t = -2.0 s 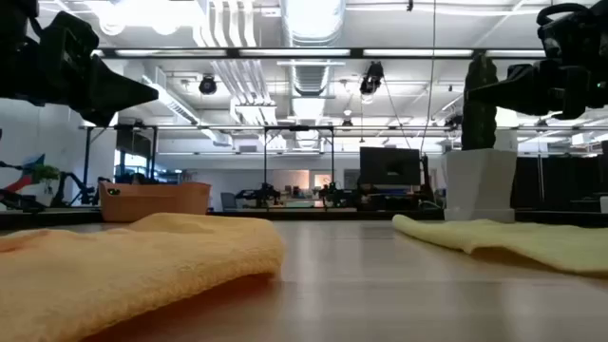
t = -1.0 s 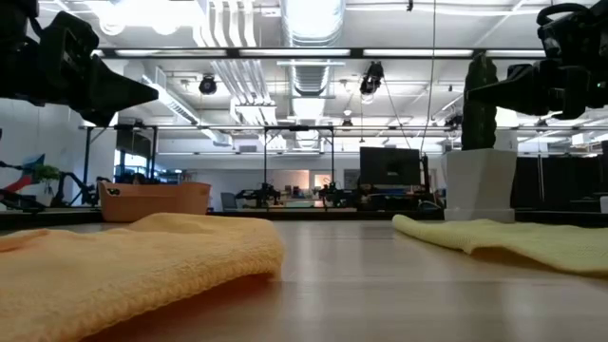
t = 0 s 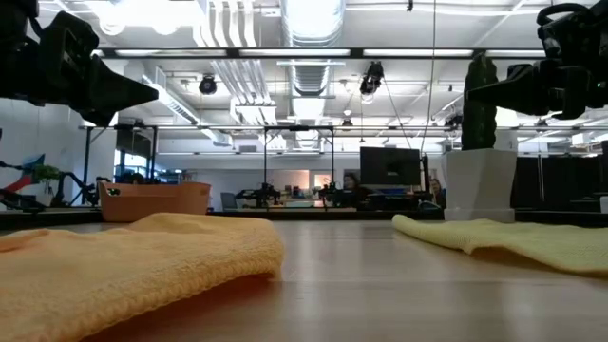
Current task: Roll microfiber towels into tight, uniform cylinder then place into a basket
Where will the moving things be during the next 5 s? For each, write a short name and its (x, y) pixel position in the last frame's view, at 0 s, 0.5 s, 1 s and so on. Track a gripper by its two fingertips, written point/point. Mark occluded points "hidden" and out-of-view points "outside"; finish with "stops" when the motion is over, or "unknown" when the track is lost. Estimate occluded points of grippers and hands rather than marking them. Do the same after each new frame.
robot's left gripper: (159, 105)/(159, 105) (159, 105)/(159, 105) (161, 96)/(161, 96) (165, 17)/(165, 17) outside outside outside outside outside (32, 64)/(0, 30) (30, 164)/(2, 142)
robot's right gripper: (467, 97)/(467, 97) (467, 97)/(467, 97) (464, 101)/(464, 101) (464, 102)/(464, 102) (477, 37)/(477, 37) (468, 5)/(468, 5) outside outside outside outside (371, 23)/(371, 23)

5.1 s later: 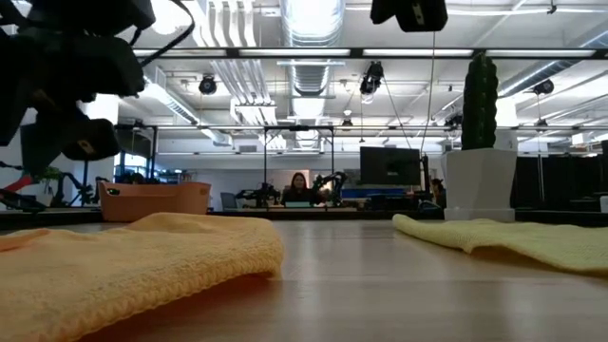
orange microfiber towel: (123, 261) (123, 261) (123, 261) (122, 261) (118, 261) (112, 260) stops
robot's left gripper: (31, 170)/(3, 148) (44, 207)/(14, 186) (55, 212)/(15, 196) (43, 239)/outside (37, 237)/outside (50, 228)/(7, 220) (26, 241)/outside (11, 235)/outside (41, 238)/(4, 230) (20, 242)/outside outside
robot's right gripper: (375, 20)/(375, 21) (397, 21)/(405, 35) (418, 8)/(425, 27) (427, 0)/(435, 20) outside/(434, 19) outside/(437, 16) (425, 1)/(433, 20) stops

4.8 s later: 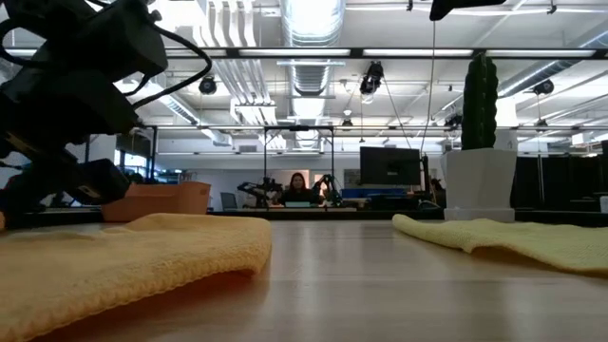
orange microfiber towel: (111, 259) (111, 259) (111, 259) (111, 259) (111, 259) (109, 258) (108, 258) (99, 244) (99, 175) (213, 148) (240, 116)
robot's left gripper: outside outside outside (10, 238)/outside (25, 242)/outside (20, 233)/outside outside (13, 178)/(12, 178) (142, 34)/(142, 34) outside outside
robot's right gripper: (425, 3)/(433, 19) (425, 3)/(432, 19) (425, 3)/(432, 19) (425, 3)/(432, 19) (425, 3)/(432, 19) (425, 3)/(432, 19) (425, 4)/(432, 19) (413, 15)/(421, 27) outside outside outside

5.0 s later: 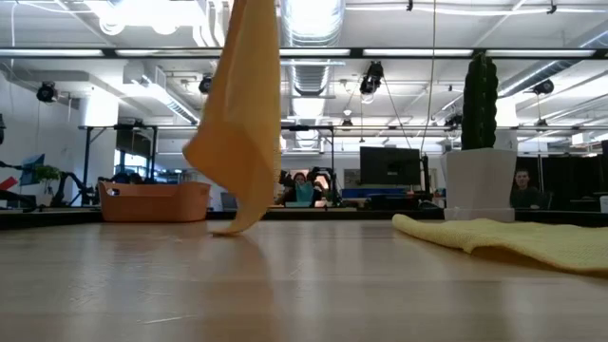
orange microfiber towel: (240, 116) (231, 130) (226, 139) (225, 139) (218, 134) (214, 131) (215, 127) (208, 125) (200, 124) (206, 109) (236, 74)
robot's left gripper: outside (227, 2)/(227, 2) (229, 2)/(229, 2) outside outside outside outside outside outside outside outside
robot's right gripper: outside outside outside (211, 1)/(239, 18) outside/(247, 1) outside/(246, 3) (231, 8)/(257, 19) (234, 9)/(259, 19) outside/(240, 11) (214, 13)/(240, 23) (211, 7)/(235, 12)

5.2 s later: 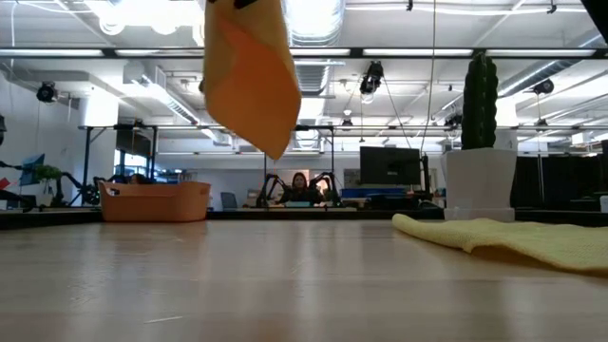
orange microfiber towel: (250, 57) (255, 45) (266, 32) (269, 14) (267, 6) (267, 7) (252, 18) (209, 97) (195, 143) (217, 144) (245, 137)
robot's left gripper: outside outside outside outside outside outside outside outside (227, 5)/(227, 5) (248, 9)/(248, 9) (253, 2)/(253, 2)
robot's right gripper: (213, 1)/(238, 5) outside outside outside outside outside outside (288, 19)/(306, 25) (284, 18)/(300, 26) outside outside/(275, 6)

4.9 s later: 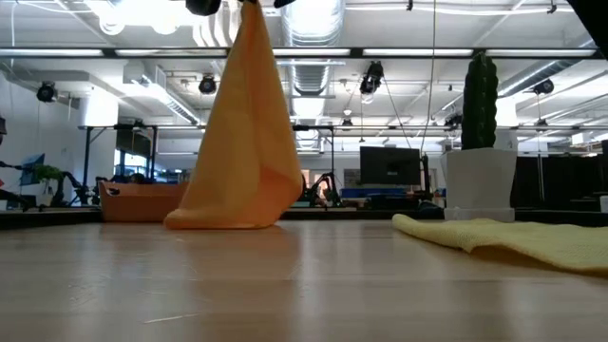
orange microfiber towel: (244, 139) (264, 127) (296, 110) (277, 120) (225, 125) (184, 183) (176, 197) stops
robot's left gripper: (252, 5)/(252, 5) outside outside outside outside (185, 104)/(185, 104) (158, 127)/(158, 127) (160, 118)/(160, 118) (174, 119)/(174, 119) stops
robot's right gripper: outside/(274, 5) (266, 8)/(285, 17) (282, 12)/(302, 18) (290, 18)/(306, 23) (289, 34)/(301, 40) (253, 28)/(262, 50) (232, 59)/(246, 84) (262, 143)/(290, 164) (244, 167)/(275, 188) (211, 207)/(241, 230) (226, 207)/(248, 221)

